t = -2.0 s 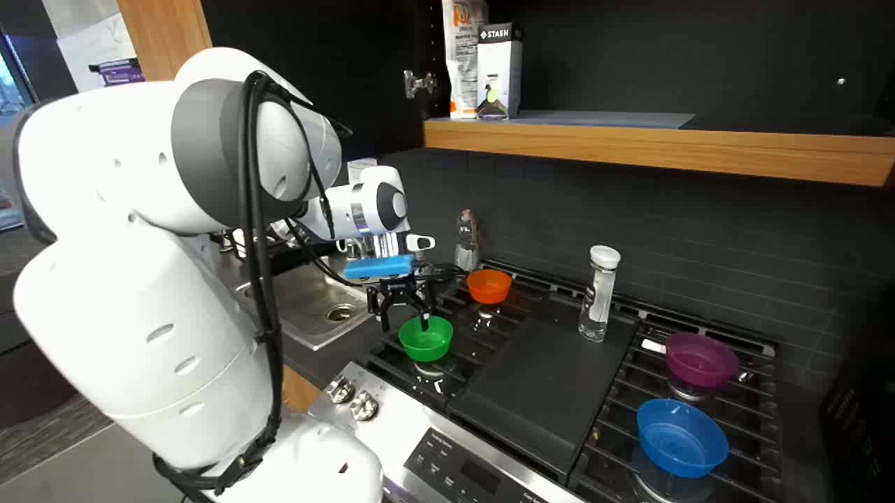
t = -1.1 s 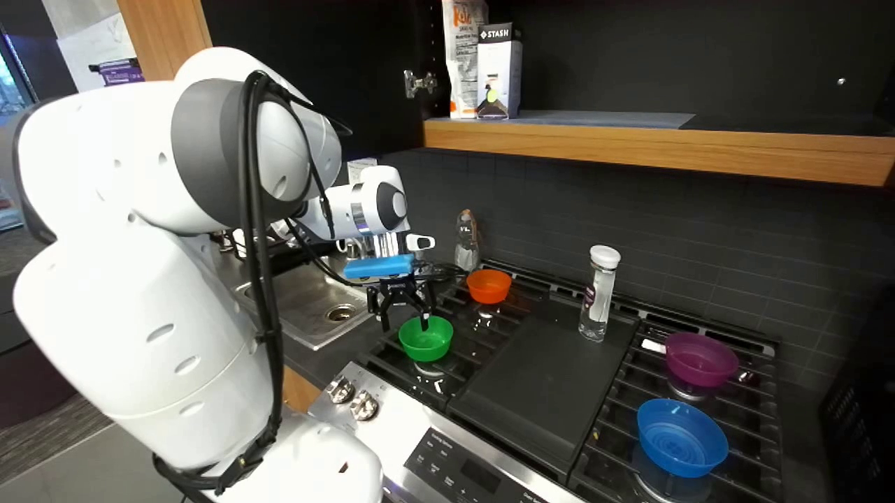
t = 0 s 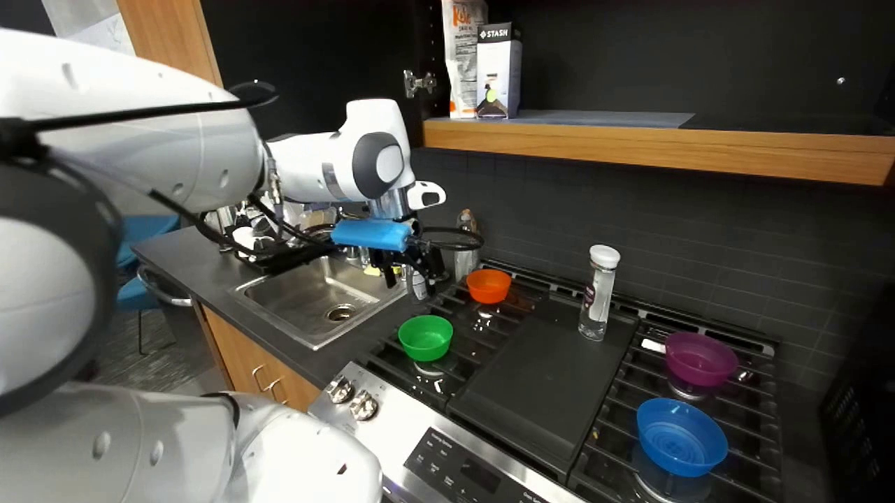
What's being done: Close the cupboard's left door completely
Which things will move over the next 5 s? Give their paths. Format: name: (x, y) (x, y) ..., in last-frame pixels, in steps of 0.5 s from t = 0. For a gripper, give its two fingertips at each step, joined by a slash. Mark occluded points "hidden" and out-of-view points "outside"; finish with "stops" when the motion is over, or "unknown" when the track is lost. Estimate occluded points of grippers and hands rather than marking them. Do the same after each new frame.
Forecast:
gripper: (430, 295)/(394, 288) (412, 265)/(374, 262) (398, 226)/(359, 225) (373, 179)/(334, 181) (370, 134)/(330, 134) (349, 119)/(306, 116) (322, 112)/(272, 107) (273, 131)/(214, 128) (225, 148)/(159, 150) (238, 164)/(182, 170) (232, 152)/(180, 153)

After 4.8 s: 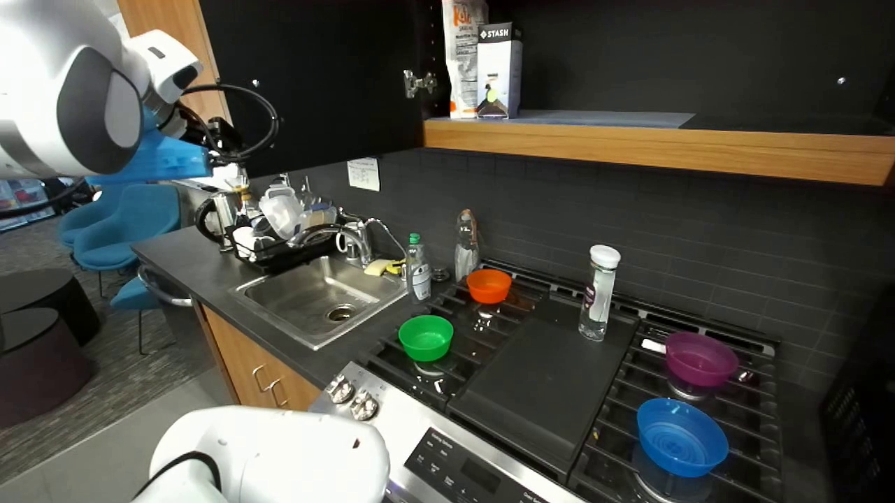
gripper: (235, 159)/(181, 163) (227, 174)/(177, 176) (209, 196)/(162, 204) (201, 185)/(158, 192) (212, 176)/(174, 185) (202, 152)/(167, 162) (185, 123)/(151, 133) (198, 94)/(171, 101) (198, 81)/(175, 87) (203, 79)/(181, 85) (212, 81)/(191, 84)

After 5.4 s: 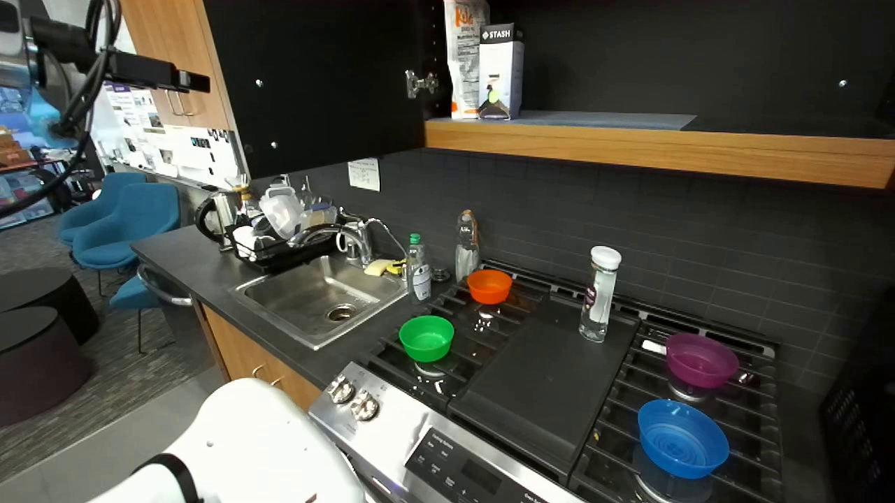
gripper: (211, 84)/(191, 86) (210, 83)/(191, 83) (214, 94)/(197, 93) (212, 96)/(196, 94) (210, 97)/(194, 96) (211, 88)/(195, 86) (234, 78)/(217, 75) (258, 83)/(246, 81) (258, 74)/(244, 72) (257, 54)/(243, 56) (264, 34)/(256, 40)

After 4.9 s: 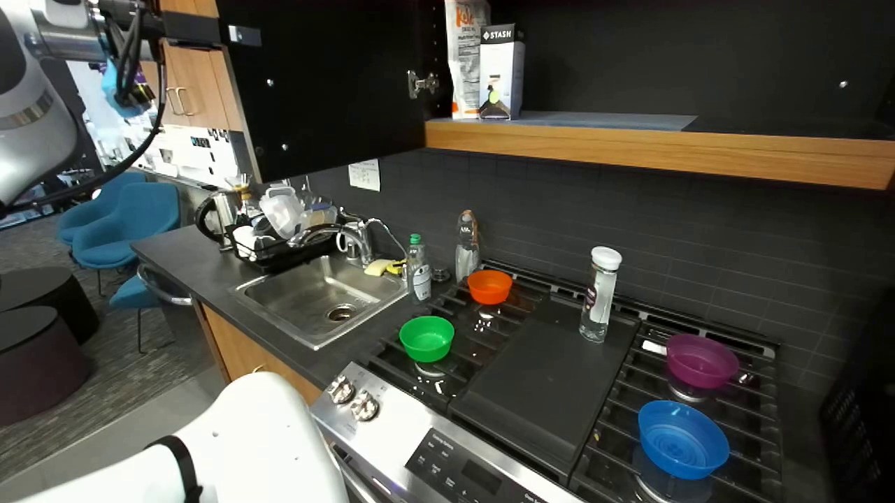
wooden cupboard door with metal handle: (327, 80) (333, 80) (337, 81) (342, 82) (354, 83) (372, 84) (385, 86) (396, 87) (409, 87) (424, 87) (443, 86)
gripper: (263, 37)/(254, 42) (263, 22)/(262, 33) (252, 12)/(257, 25) (254, 16)/(261, 29) (303, 55)/(308, 64) (353, 75)/(351, 77) (366, 67)/(364, 72) (381, 53)/(382, 61) (399, 65)/(399, 71) (416, 75)/(411, 77) (457, 71)/(448, 72)

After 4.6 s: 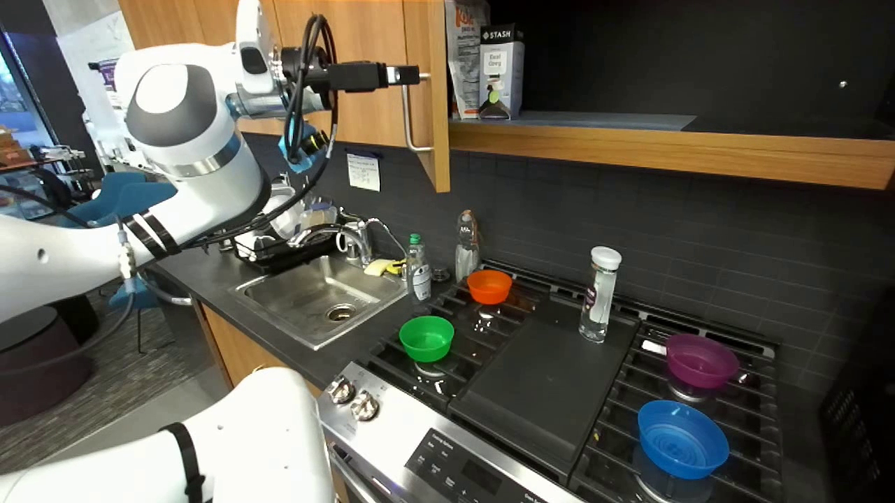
wooden cupboard door with metal handle: (427, 87) (448, 85) (463, 83) (478, 81) (494, 78) stops
gripper: (421, 72)/(415, 75) (469, 72)/(460, 72) (502, 64)/(485, 61) (544, 79)/(521, 64) (550, 104)/(525, 83) (509, 99)/(487, 81) (464, 56)/(445, 43) (495, 73)/(474, 58) (497, 69)/(475, 55) (560, 29)/(538, 10) (657, 5)/outside

